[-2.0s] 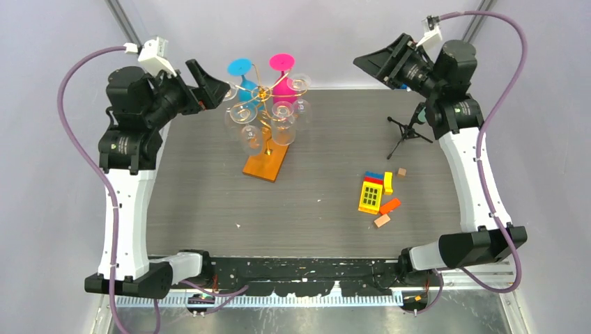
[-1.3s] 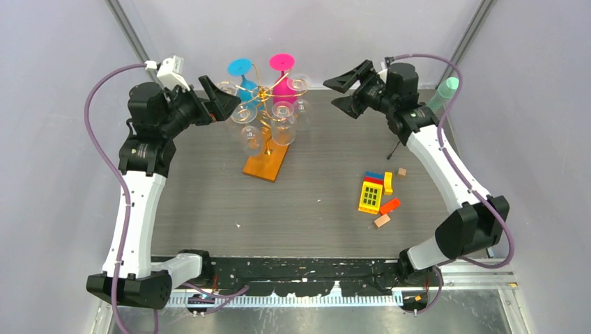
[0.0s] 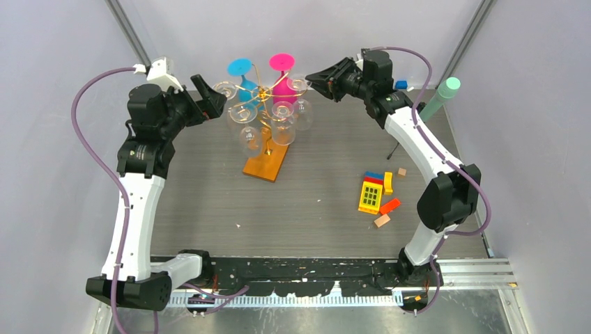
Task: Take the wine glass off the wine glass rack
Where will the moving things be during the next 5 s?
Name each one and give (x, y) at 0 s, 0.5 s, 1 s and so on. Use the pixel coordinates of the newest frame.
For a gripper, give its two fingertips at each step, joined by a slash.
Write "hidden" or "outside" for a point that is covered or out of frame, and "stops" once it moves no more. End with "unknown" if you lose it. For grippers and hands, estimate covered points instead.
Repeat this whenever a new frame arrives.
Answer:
clear wine glass: (301, 105) (298, 105) (300, 105) (299, 105) (297, 105) (296, 102) (296, 94) (307, 91) (326, 90) (329, 91) (332, 92)
robot's left gripper: (196, 104)/(224, 96) (194, 105)/(223, 97) (193, 106)/(221, 98) (190, 107)/(219, 99) (189, 108)/(218, 99) (189, 108)/(218, 99) (193, 104)/(222, 97) (221, 101)/(246, 102) (243, 90)/(265, 97) (307, 81)/(323, 104) (322, 67)/(337, 86)
robot's right gripper: (307, 79)/(308, 83) (306, 81)/(307, 83) (303, 82)/(304, 82) (308, 81)/(308, 82) (307, 81)/(307, 81) (298, 80)/(298, 80) (296, 70)/(296, 70) (307, 72)/(307, 73) (330, 66)/(331, 67) (338, 74)/(338, 74) (342, 65)/(342, 66)

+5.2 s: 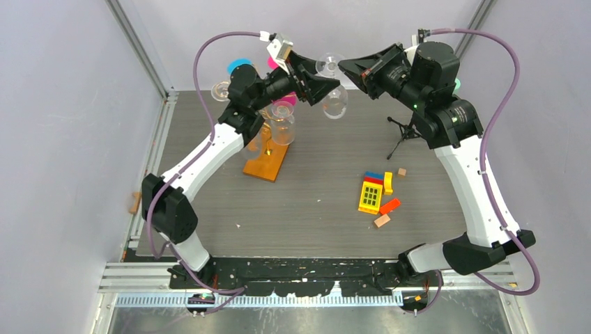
clear wine glass: (333, 92) (329, 89) (322, 79) (302, 54) (298, 48) (300, 45) (311, 42) (334, 60) (356, 110) (371, 130) (372, 128)
robot's left gripper: (327, 66)/(339, 81) (341, 73)/(341, 74) (327, 54)/(328, 55) (286, 23)/(287, 22) (282, 22)/(282, 21) (285, 19)/(286, 18) (293, 33)/(301, 25) (281, 64)/(305, 69) (263, 70)/(291, 81) (254, 74)/(282, 81) (207, 75)/(231, 66)
robot's right gripper: (341, 65)/(341, 65) (340, 59)/(340, 59) (345, 59)/(352, 82) (340, 60)/(343, 81) (333, 48)/(329, 58) (321, 47)/(319, 52) (322, 42)/(322, 43) (349, 50)/(350, 52) (351, 105)/(353, 105) (369, 124)/(371, 124) (366, 122)/(368, 123)

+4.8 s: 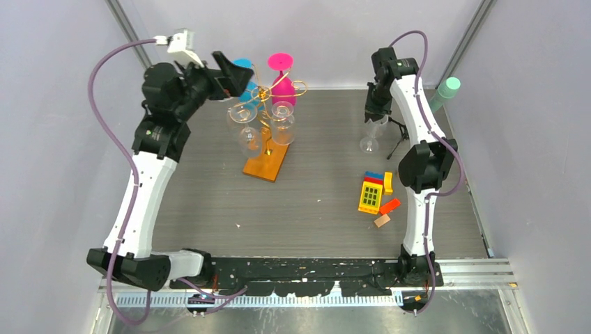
clear champagne flute: (232, 113) (232, 113) (232, 113) (232, 113) (232, 113) (232, 113) (228, 112) (221, 109) (221, 103) stops
blue wine glass: (246, 87) (246, 87) (246, 87) (246, 87) (246, 87) (246, 87) (246, 87) (246, 87) (246, 87) (239, 88) (229, 91)
pink wine glass: (283, 82) (283, 82) (283, 82) (283, 82) (283, 82) (283, 82) (283, 82) (283, 82) (283, 82) (275, 82) (264, 83)
robot's left gripper: (225, 72)/(252, 70) (187, 84)/(212, 70) (185, 94)/(204, 79) (206, 106)/(218, 90) (215, 100)/(220, 91) (217, 95)/(218, 92) (214, 97)/(216, 92) (212, 92)/(213, 91) (210, 80)/(210, 80) (219, 77)/(219, 76) (213, 79)/(213, 78)
robot's right gripper: (368, 122)/(369, 122) (363, 119)/(371, 121) (358, 95)/(369, 99) (332, 88)/(340, 93) (330, 85)/(336, 90) (330, 85)/(336, 90) (331, 86)/(336, 91) (331, 87)/(337, 92) stops

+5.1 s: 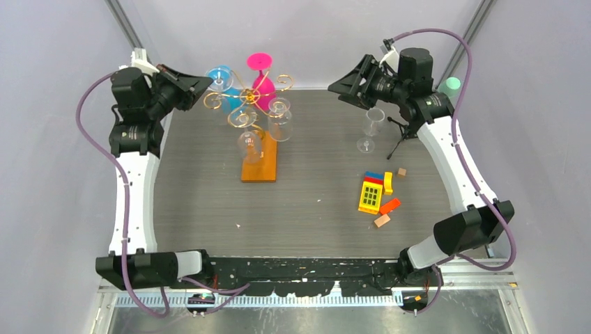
clear champagne flute: (222, 102) (221, 107) (224, 112) (221, 137) (240, 165) (252, 169) (257, 162) (270, 135) (330, 75) (326, 73) (321, 72)
robot's left gripper: (210, 81)/(210, 80) (209, 86)/(210, 85) (213, 93)/(213, 92) (206, 118)/(206, 117) (221, 141)/(221, 140) (230, 141)/(230, 140) (231, 142)/(230, 132) (225, 135)/(227, 124) (281, 109)/(289, 105) (293, 86)/(299, 79) (297, 77)/(300, 73)
robot's right gripper: (330, 88)/(339, 96) (330, 89)/(339, 97) (331, 88)/(339, 95) (310, 101)/(317, 105) (266, 152)/(271, 143) (245, 166)/(248, 153) (239, 157)/(239, 157) (266, 100)/(267, 99) (352, 52)/(352, 54) (346, 58)/(347, 60) (341, 58)/(341, 60)

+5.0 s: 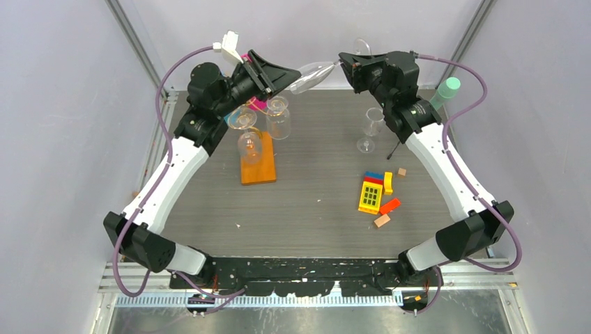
clear champagne flute: (321, 72) (318, 72) (313, 74) (315, 101) (316, 129) (312, 155) (310, 165) stops
robot's left gripper: (296, 77)/(300, 73) (307, 77)/(307, 76) (309, 71)/(310, 71) (324, 104)/(325, 104) (324, 143)/(326, 143) (317, 160)/(319, 160) (314, 159)/(318, 161) (308, 144)/(327, 154) (274, 102)/(305, 117) (244, 81)/(281, 90) (227, 76)/(266, 81)
robot's right gripper: (340, 58)/(340, 59) (341, 62)/(341, 63) (335, 66)/(339, 85) (370, 75)/(382, 90) (377, 92)/(391, 106) (379, 100)/(394, 113) (380, 100)/(395, 113) (372, 102)/(390, 116) (329, 132)/(348, 137) (313, 158)/(329, 157) (318, 154)/(321, 154)

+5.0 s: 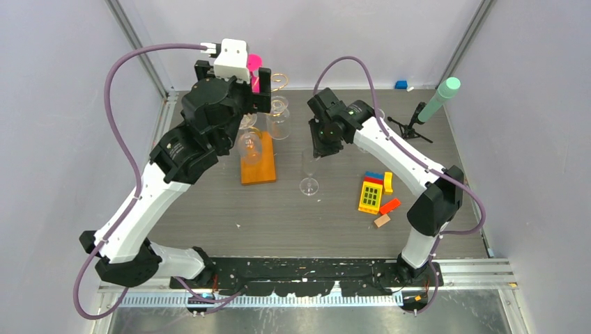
clear champagne flute: (310, 166) (314, 145) (333, 131) (341, 126) stops
robot's left gripper: (227, 76)/(266, 80) (225, 79)/(264, 84) (216, 85)/(256, 89) (210, 94)/(250, 97) (198, 99)/(232, 92) (207, 101)/(237, 92) stops
robot's right gripper: (316, 155)/(322, 155) (327, 136)/(327, 136) (352, 122)/(353, 122) (344, 115)/(354, 115) (327, 95)/(344, 99) (292, 83)/(299, 95) (286, 97)/(293, 107) (280, 103)/(285, 109) (282, 101)/(284, 103) stops

